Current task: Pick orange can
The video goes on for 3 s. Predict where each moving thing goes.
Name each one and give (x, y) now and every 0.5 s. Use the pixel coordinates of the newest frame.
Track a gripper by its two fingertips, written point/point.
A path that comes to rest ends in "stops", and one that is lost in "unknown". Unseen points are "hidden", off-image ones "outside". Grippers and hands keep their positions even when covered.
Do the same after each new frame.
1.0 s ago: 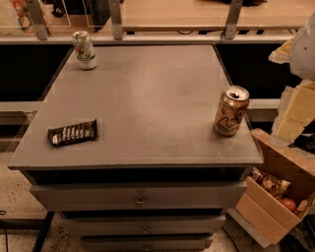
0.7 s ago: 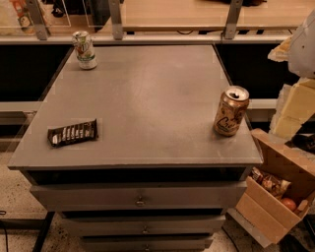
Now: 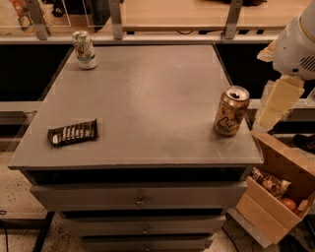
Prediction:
orange soda can: (231, 111) (231, 111) (231, 111) (231, 111) (230, 111) (229, 108) (229, 100)
robot gripper: (258, 130)/(258, 56) (251, 131)/(252, 67) (247, 131)/(247, 77) (236, 128)/(237, 85) (226, 119)/(229, 95) (223, 114)/(227, 92) (224, 106)/(228, 83)

